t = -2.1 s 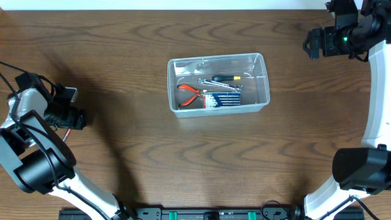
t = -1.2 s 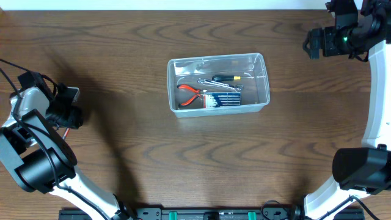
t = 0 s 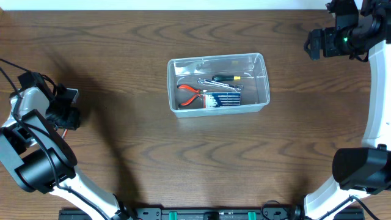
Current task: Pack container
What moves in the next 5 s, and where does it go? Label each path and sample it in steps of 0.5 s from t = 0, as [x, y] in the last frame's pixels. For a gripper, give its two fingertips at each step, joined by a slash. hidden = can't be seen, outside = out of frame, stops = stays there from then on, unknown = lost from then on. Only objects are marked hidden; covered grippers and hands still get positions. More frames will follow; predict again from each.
small hammer with black grip: [62, 139] [62, 139] [62, 139] [69, 137] [71, 136] [81, 123] [92, 109] hidden hidden [198, 100] [202, 103]
robot's left gripper: [64, 124]/[78, 126] [63, 123]/[73, 125] [65, 123]/[71, 124] [74, 118]/[77, 119] [76, 118]/[77, 118] [81, 106]/[82, 106] [104, 77]/[105, 77] [208, 68]/[208, 68] [225, 86]/[225, 87] [213, 86]/[215, 93] [207, 67]/[220, 92]
robot's right gripper: [306, 47]/[339, 43] [306, 47]/[339, 43] [306, 48]/[339, 44] [306, 48]/[339, 44] [306, 48]/[339, 44] [306, 48]/[339, 44] [306, 47]/[339, 45] [305, 48]/[339, 48] [305, 51]/[338, 51] stops

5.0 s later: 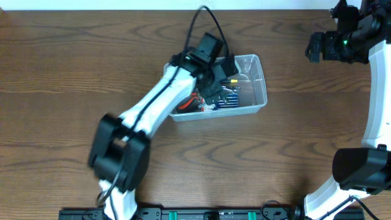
robot's left gripper: [207, 67]/[220, 92] [104, 53]/[140, 59] [81, 102]/[120, 100] [93, 139]/[129, 138] [96, 143]/[131, 142] [96, 143]/[131, 142] [96, 143]/[131, 142] [96, 143]/[131, 142] [96, 143]/[131, 142] [97, 147]/[132, 146] [105, 134]/[138, 137]
robot's right gripper: [307, 52]/[341, 52] [293, 43]/[327, 39] [294, 70]/[332, 67] [286, 122]/[322, 122] [283, 149]/[317, 148] [290, 146]/[325, 147] [286, 125]/[320, 124] [280, 126]/[314, 122] stops

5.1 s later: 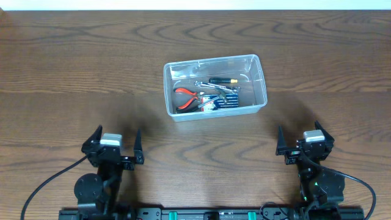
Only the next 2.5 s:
robot's left gripper: [104, 126]/[138, 130] [121, 121]/[153, 131] [118, 122]/[151, 130] [115, 123]/[148, 128] stops

